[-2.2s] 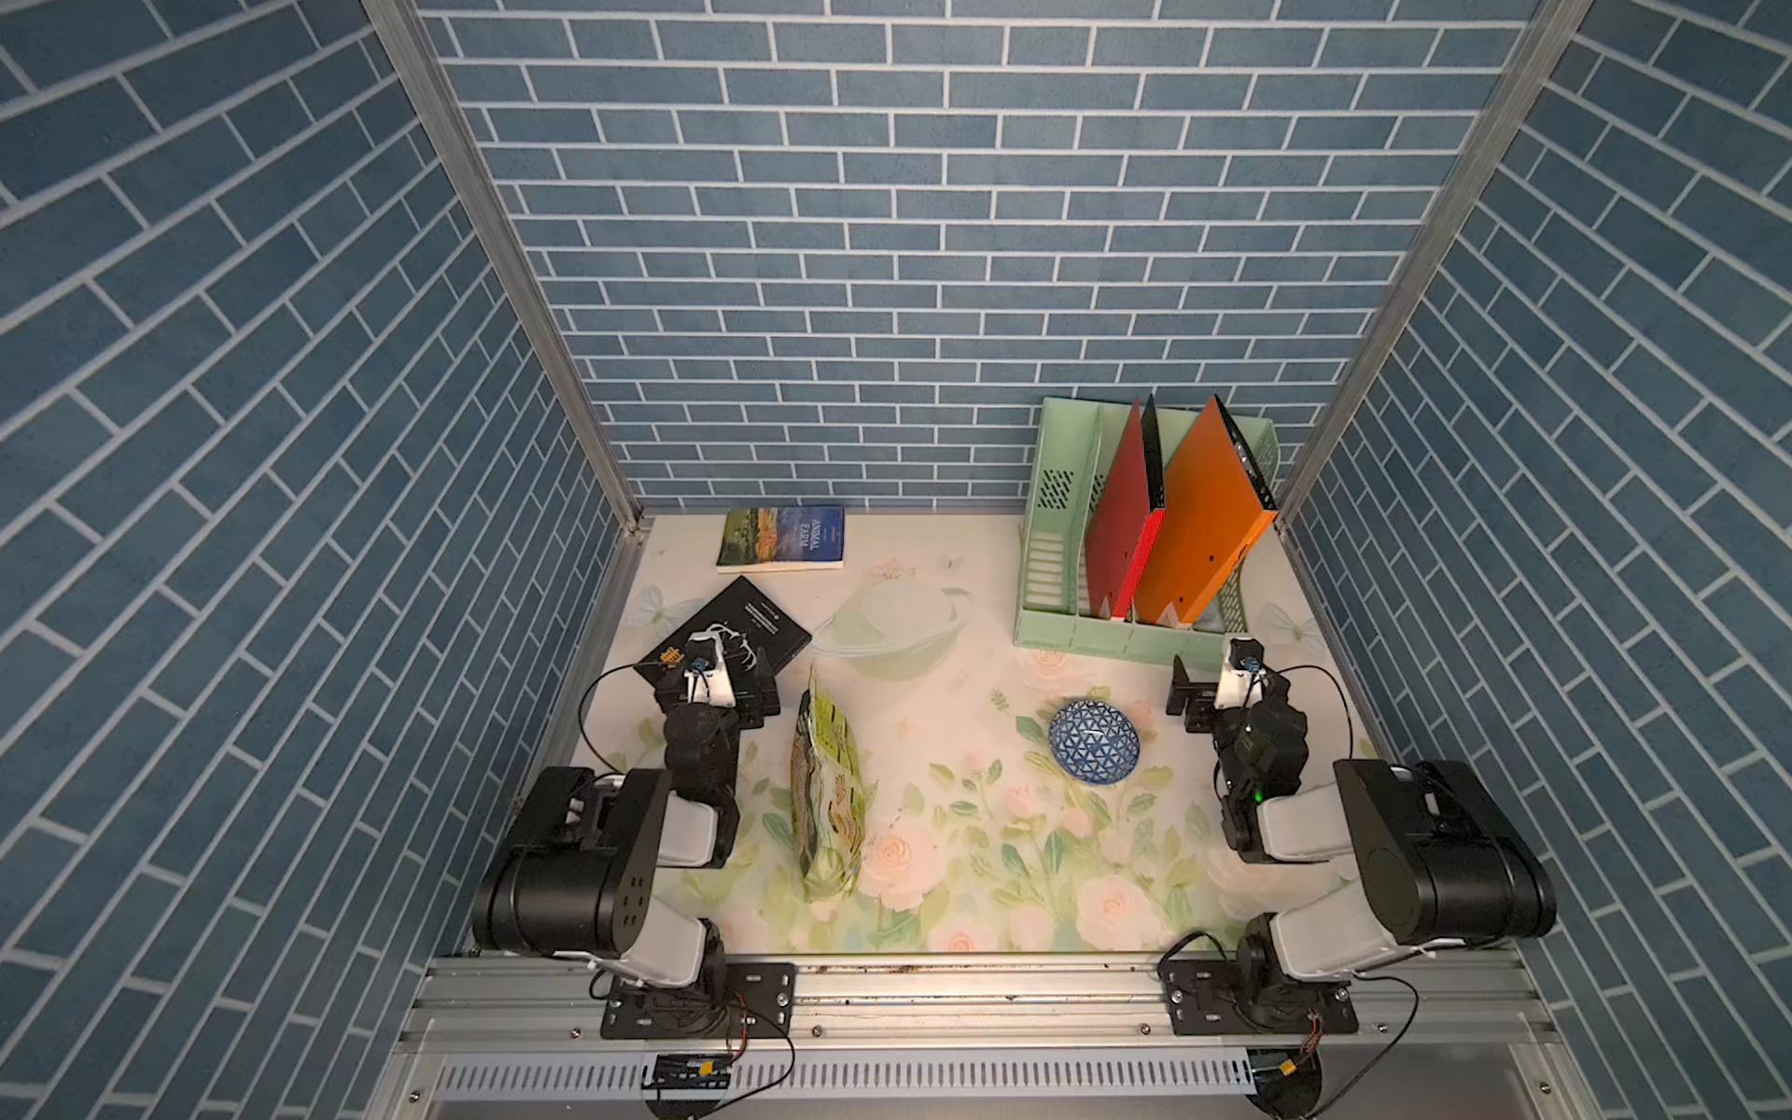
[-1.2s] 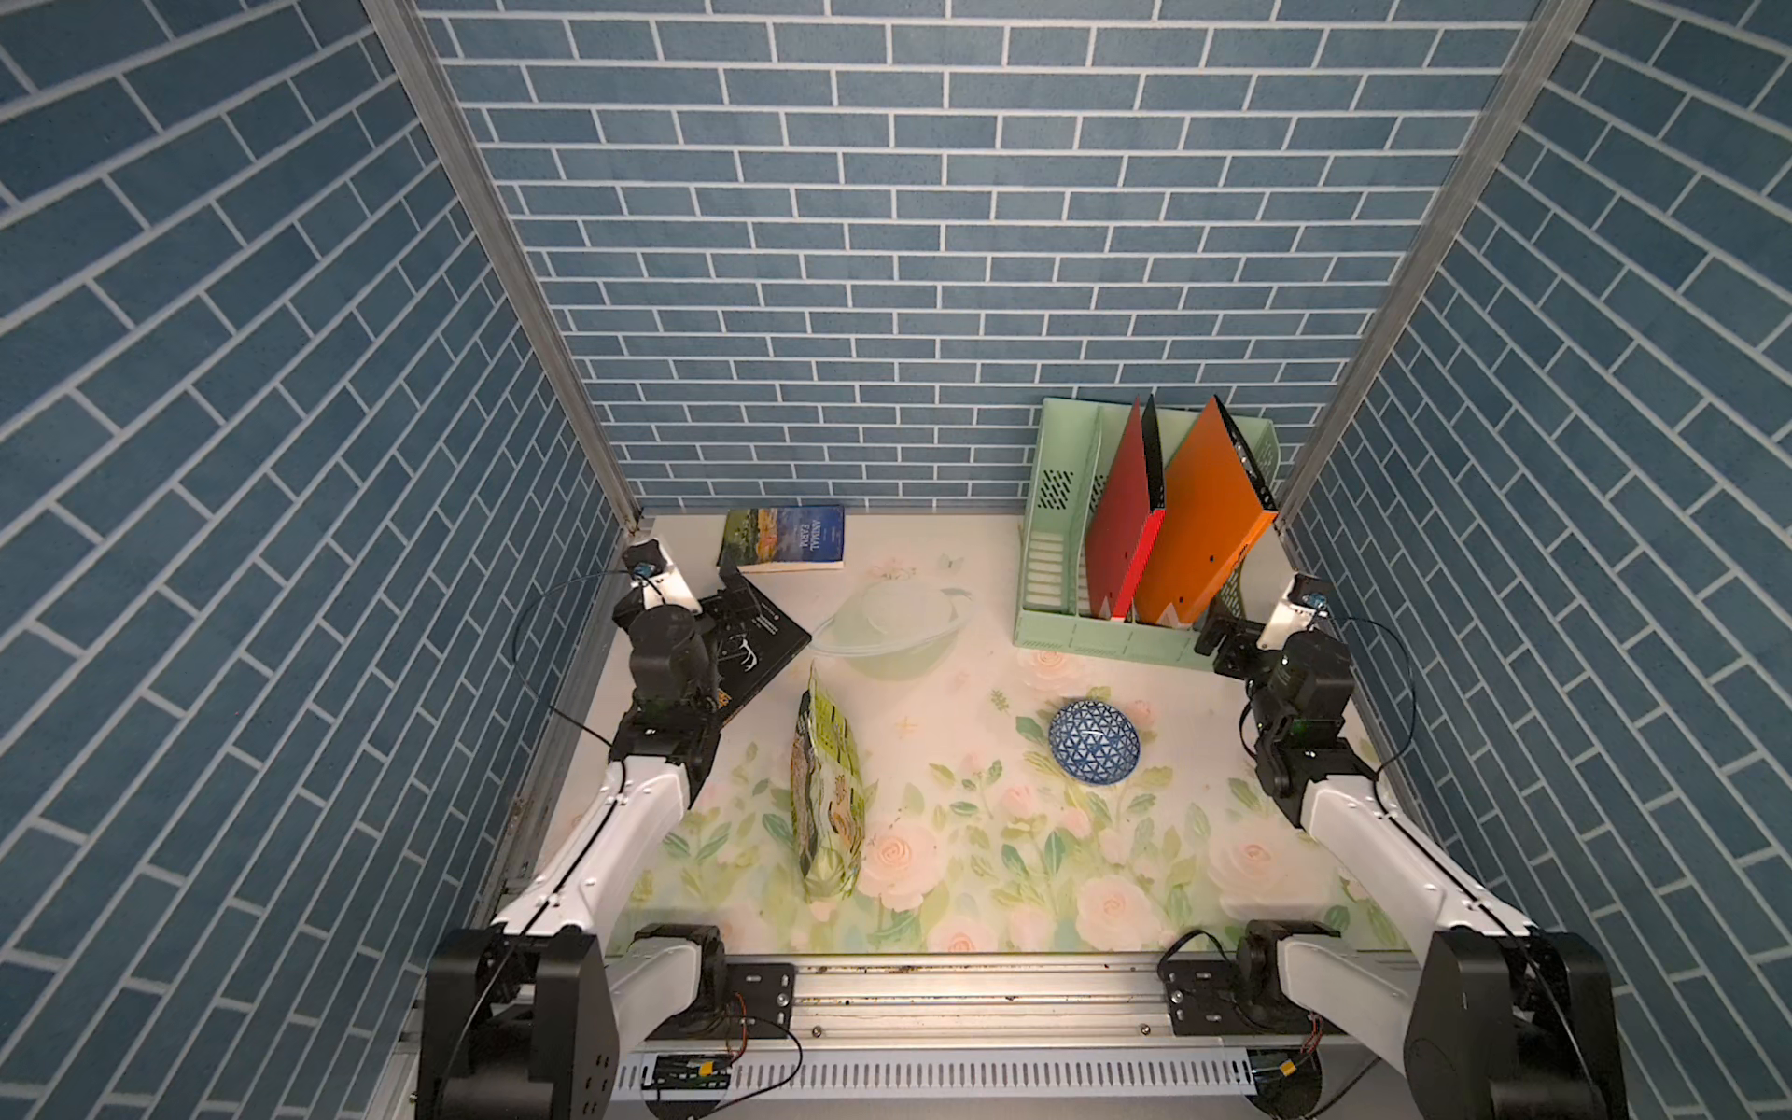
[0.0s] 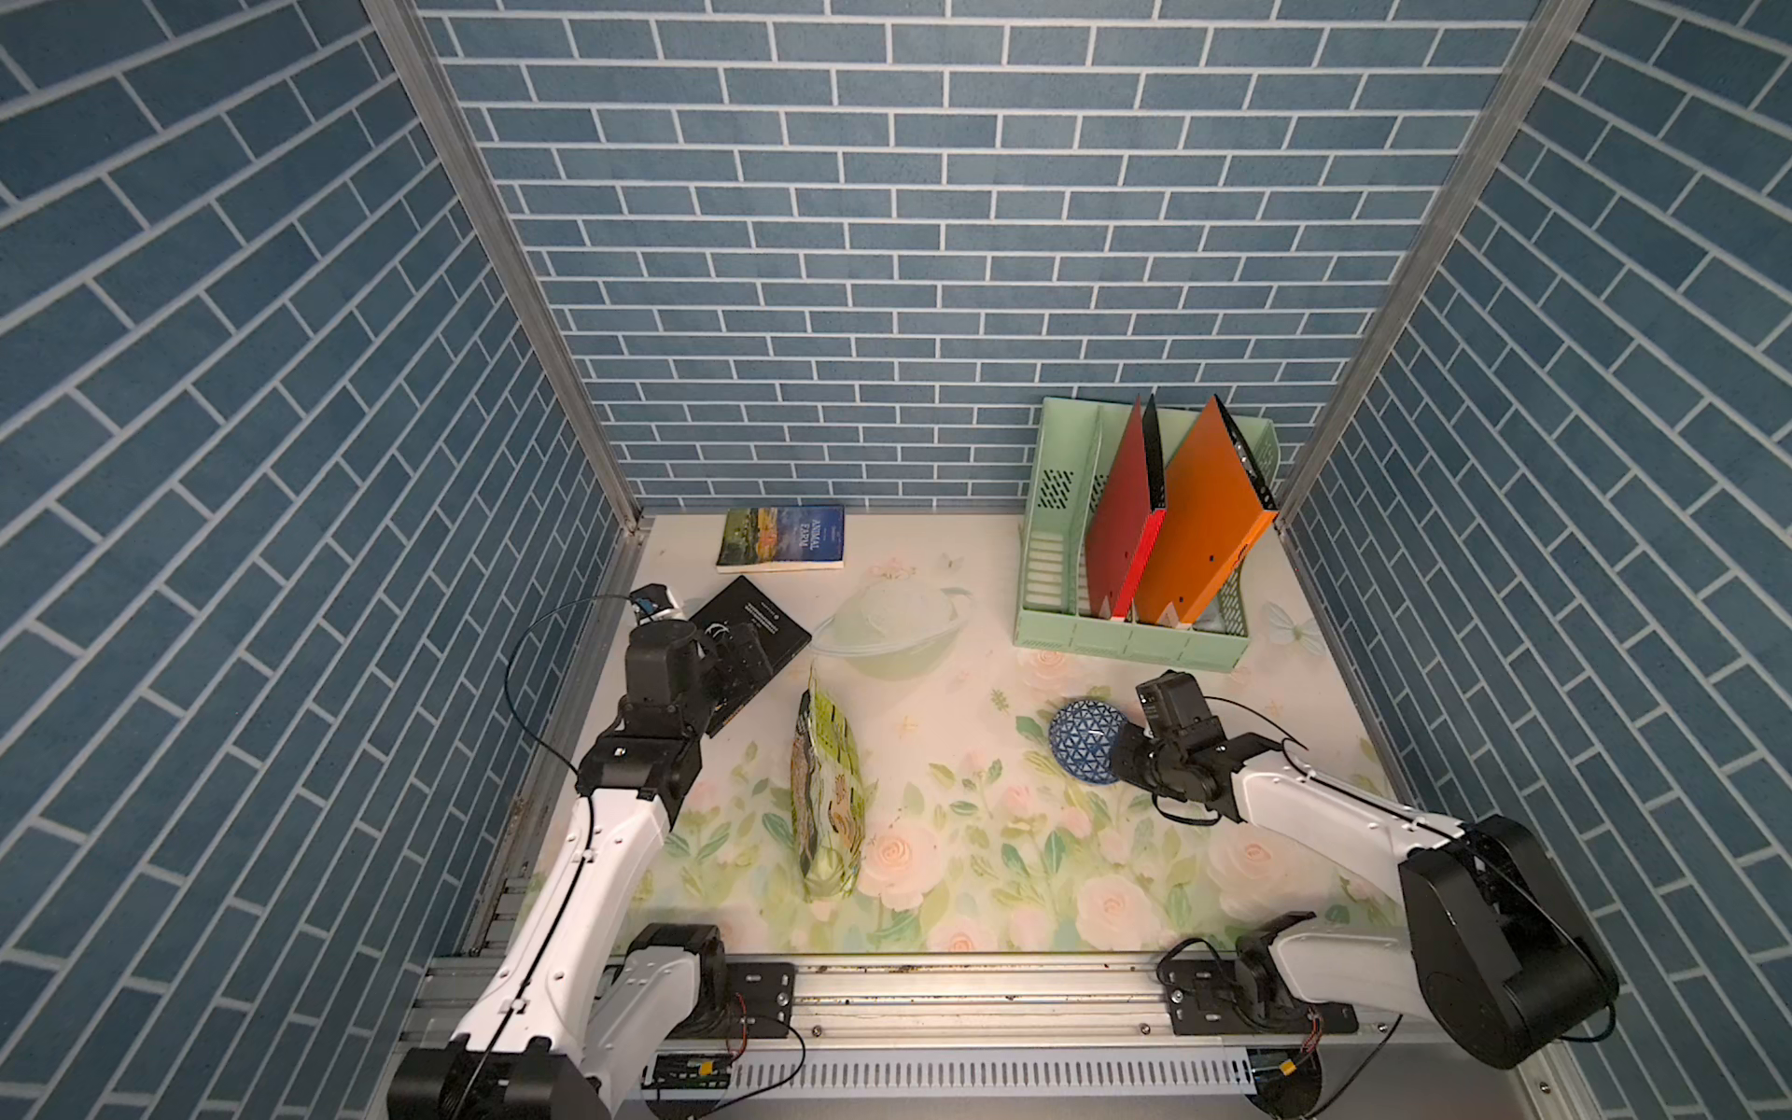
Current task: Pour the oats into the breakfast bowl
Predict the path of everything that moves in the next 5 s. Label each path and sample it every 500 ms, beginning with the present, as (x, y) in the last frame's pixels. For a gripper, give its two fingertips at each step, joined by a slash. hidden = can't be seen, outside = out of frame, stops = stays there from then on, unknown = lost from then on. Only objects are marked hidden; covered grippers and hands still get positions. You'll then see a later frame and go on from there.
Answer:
blue patterned bowl: (1092, 739) (1023, 766) (946, 807) (938, 820) stops
green and yellow oats bag: (826, 790) (826, 790) (826, 790) (826, 790) (826, 790) (808, 787) (880, 655) (1057, 689) (1109, 721) (1069, 723) (1038, 721)
robot's left gripper: (684, 659)/(754, 630) (685, 660)/(754, 631) (686, 662)/(754, 633) (685, 666)/(754, 637) (640, 677)/(712, 639) (632, 678)/(705, 638) (610, 673)/(684, 627) (695, 661)/(758, 622) (806, 659)/(861, 628) (890, 667)/(944, 643) (938, 668)/(997, 646)
robot's right gripper: (1110, 755)/(1129, 763) (1051, 772)/(1057, 773) (963, 814)/(970, 815) (916, 752)/(972, 745) (803, 721)/(863, 693) (779, 732)/(782, 730) (871, 598)/(875, 596) (1095, 576)/(1098, 575) (1098, 662)/(1101, 662) (1069, 662)/(1072, 661) (1038, 646)/(1050, 645)

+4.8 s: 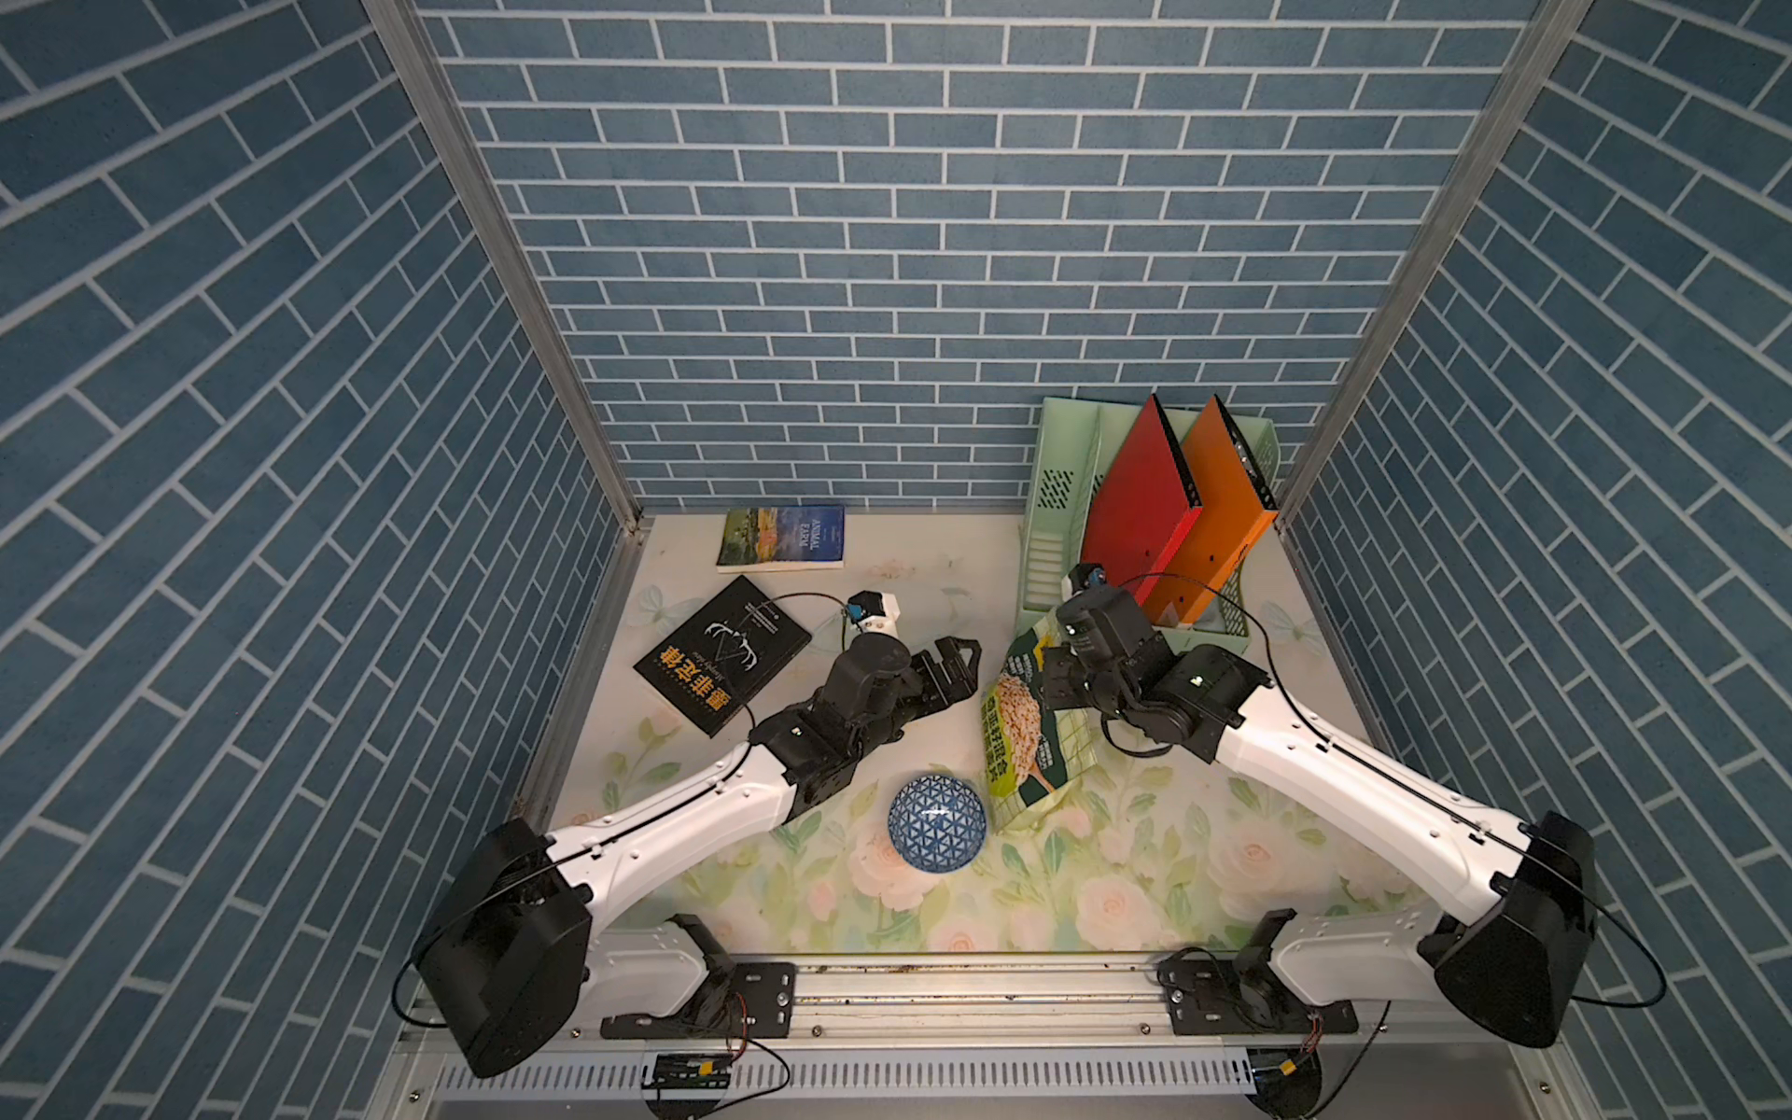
robot's left gripper: (921, 669)/(978, 647) (954, 668)/(1006, 651) (1005, 669)/(1043, 663) stops
robot's right gripper: (1058, 659)/(1060, 659) (1055, 627)/(1079, 629) (1082, 661)/(1099, 666) (1067, 655)/(1077, 658) stops

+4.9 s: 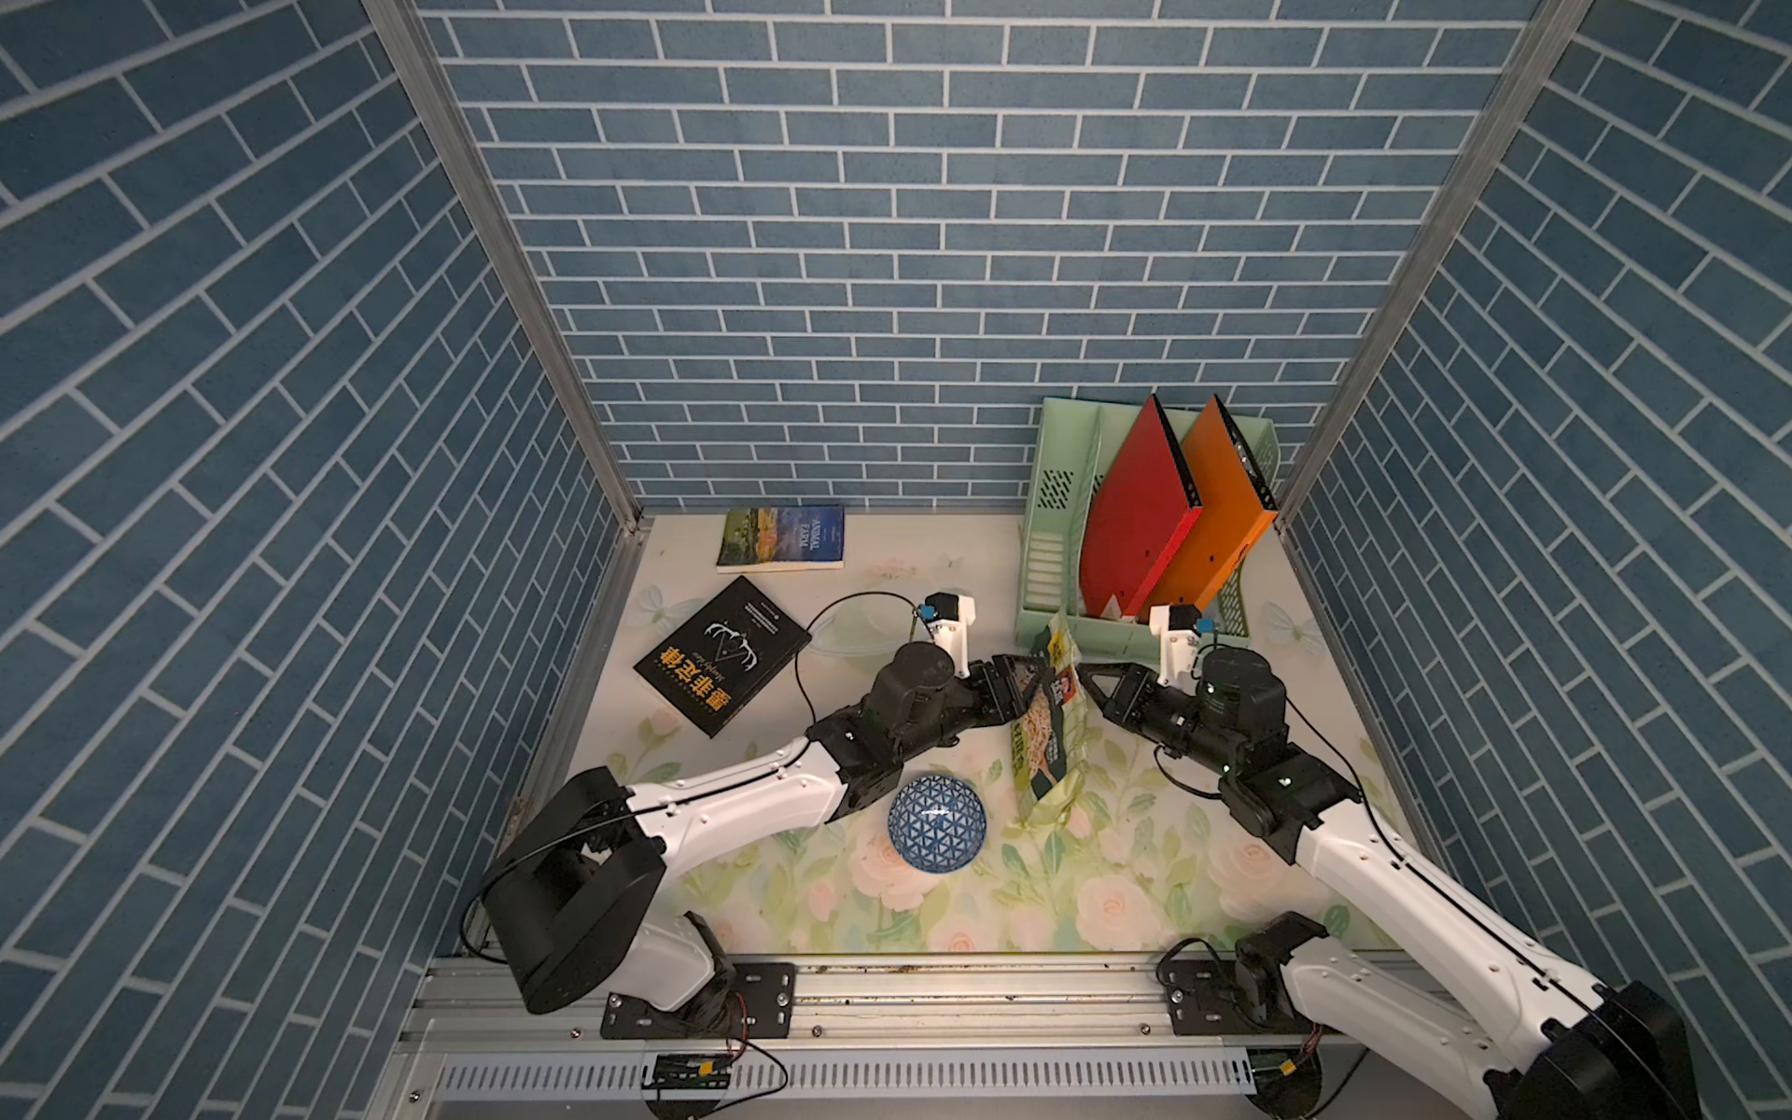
green and yellow oats bag: (1047, 725) (1045, 725) (1039, 728) (1039, 728) (1039, 728) (1039, 728) (1049, 710) (1045, 673) (1038, 676) stops
robot's left gripper: (1014, 670)/(1046, 665) (1013, 665)/(1047, 659) (1019, 661)/(1050, 656) (1023, 659)/(1045, 656) (1038, 654)/(1046, 653) (1040, 652)/(1042, 652) (1023, 635)/(1026, 635) (1023, 603)/(1026, 603) (998, 613)/(1001, 612) stops
robot's right gripper: (1078, 669)/(1082, 671) (1072, 672)/(1075, 674) (1054, 673)/(1055, 674) (1045, 673)/(1047, 673) (1046, 672)/(1047, 673) (1051, 670)/(1053, 671) (1101, 638)/(1103, 638) (1108, 589)/(1110, 589) (1080, 608)/(1087, 608) (1051, 679)/(1109, 665) (1071, 759)/(1132, 753)

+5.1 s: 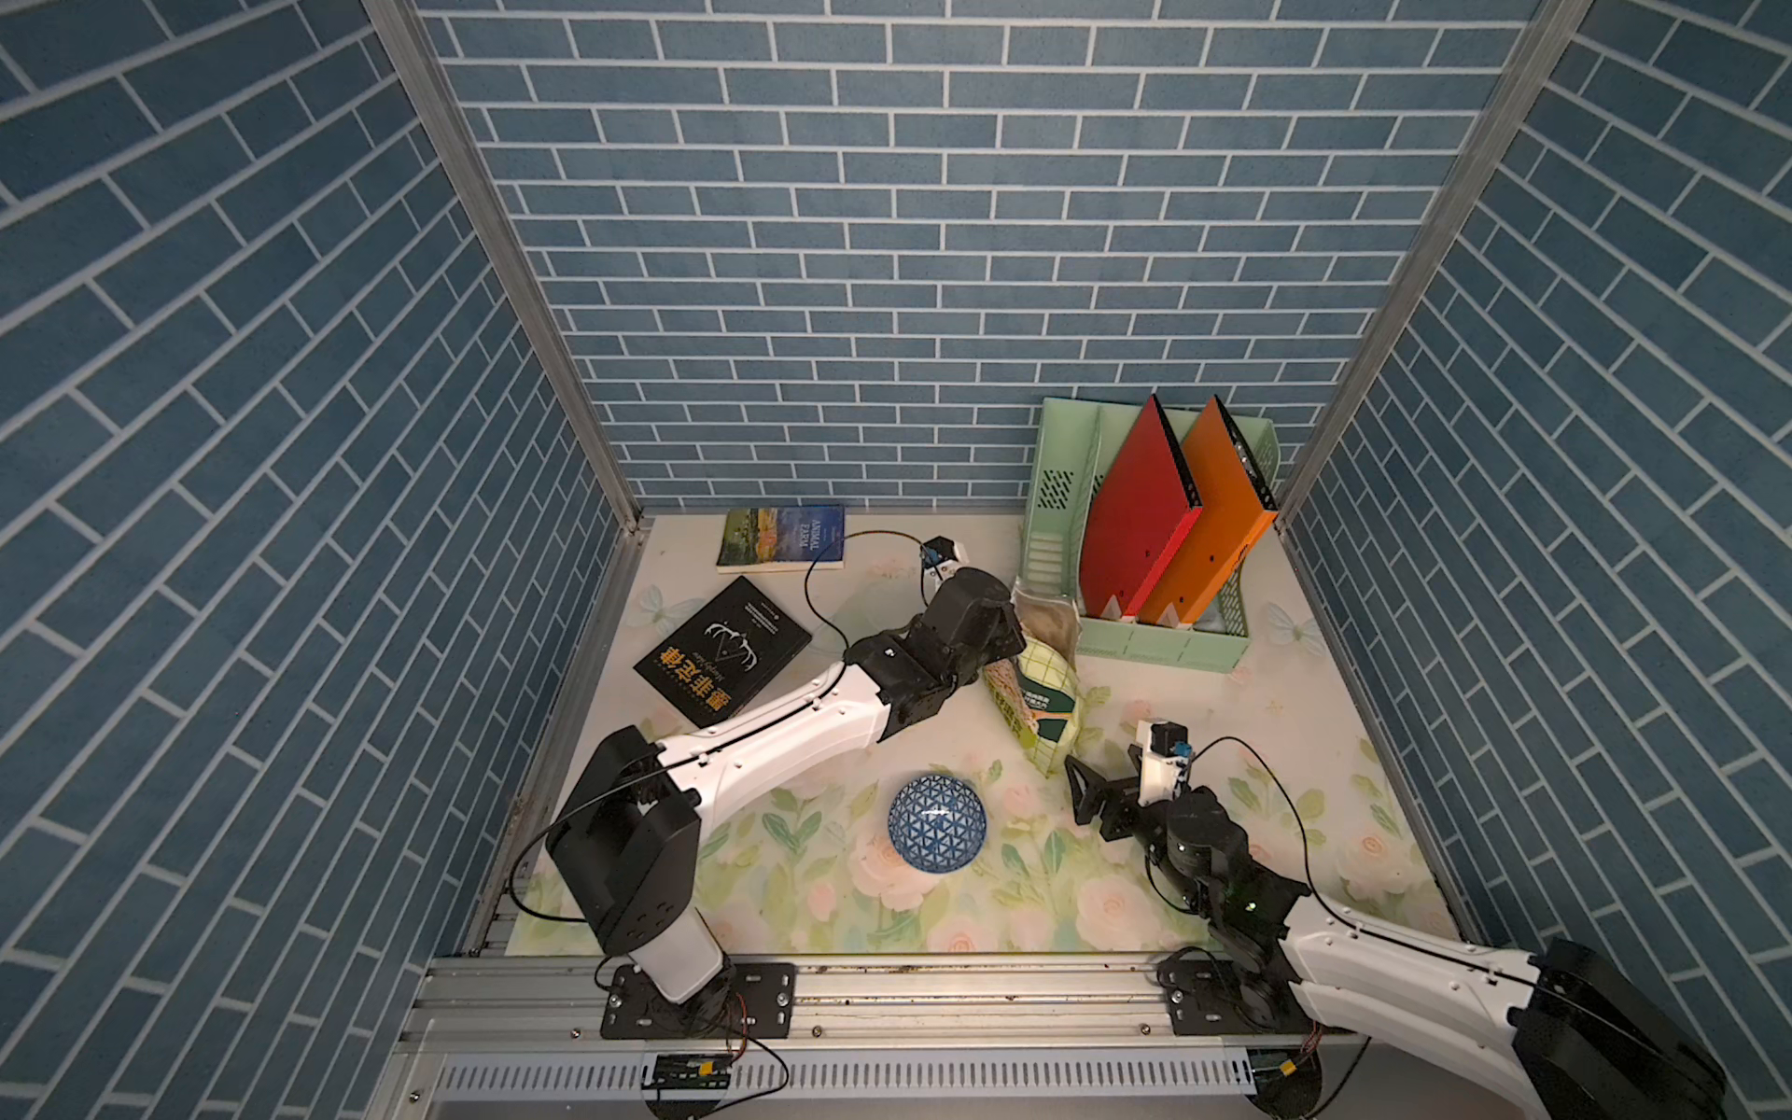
green and yellow oats bag: (1033, 683) (1033, 683) (1033, 683) (1036, 683) (1039, 683) (1035, 680) (1018, 668) (1007, 654) (996, 632) (988, 627) (1015, 684)
robot's left gripper: (1001, 611)/(1004, 610) (1001, 611)/(1004, 610) (1001, 610)/(1004, 609) (1000, 610)/(1003, 609) (1003, 612)/(1006, 610) (1002, 614)/(1005, 612) (980, 608)/(983, 607) (905, 564)/(947, 549) (855, 589)/(896, 573) (828, 604)/(868, 589) (842, 671)/(876, 657)
robot's right gripper: (1067, 761)/(1127, 751) (1042, 756)/(1103, 734) (1026, 743)/(1087, 721) (1026, 748)/(1085, 727) (1022, 737)/(1080, 718) (1026, 727)/(1066, 713) (1026, 715)/(1037, 710) (1031, 708)/(1042, 702) (1038, 686)/(1049, 677) (1057, 674)/(1067, 662) (1107, 716)/(1114, 700)

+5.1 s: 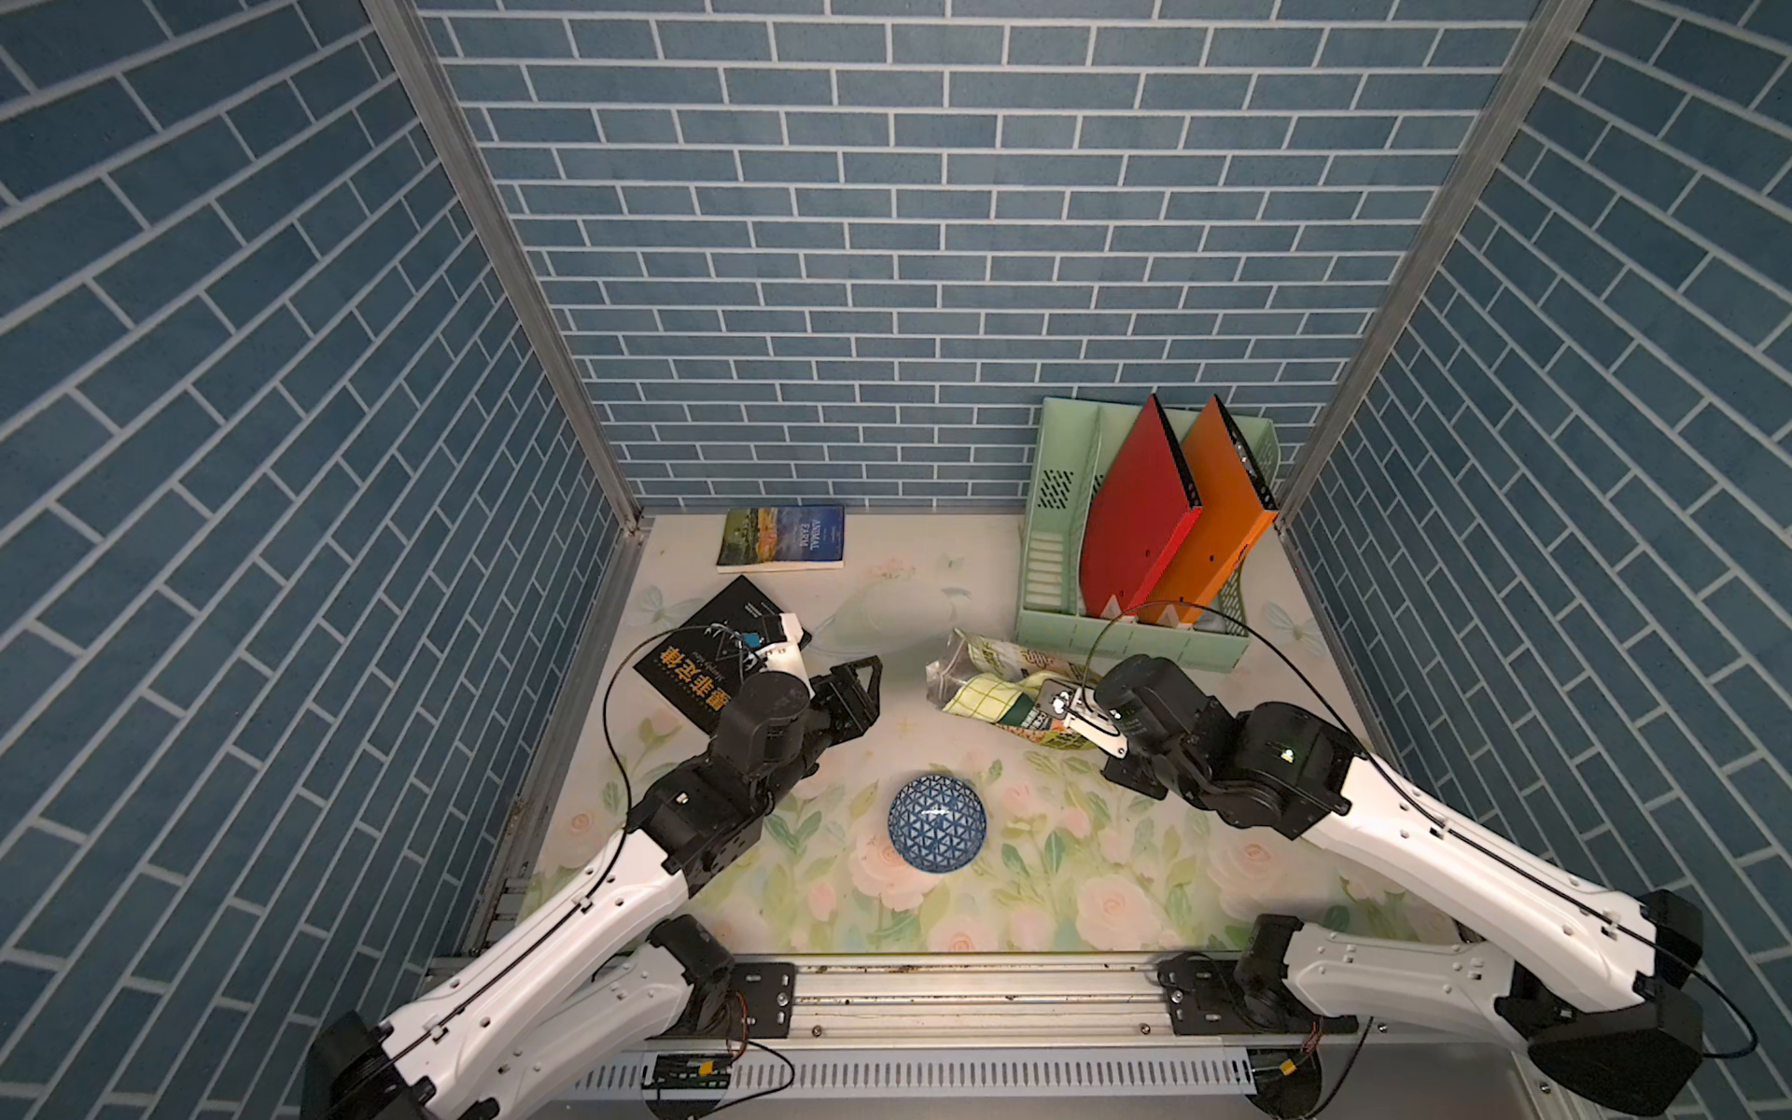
green and yellow oats bag: (1019, 692) (1026, 732) (1031, 766) stops
robot's left gripper: (845, 675)/(879, 662) (859, 693)/(889, 679) (863, 703)/(891, 690) (862, 731)/(888, 718) (865, 737)/(890, 724) (868, 747)/(892, 733) stops
robot's right gripper: (1109, 722)/(1116, 706) (1122, 752)/(1127, 735) (1124, 786)/(1125, 768) (1121, 771)/(1121, 754) (1123, 775)/(1121, 758) (1123, 772)/(1120, 756) (1120, 771)/(1116, 756) (1110, 769)/(1104, 755) (1106, 770)/(1100, 758) (1100, 765)/(1094, 753) (1091, 762)/(1084, 751)

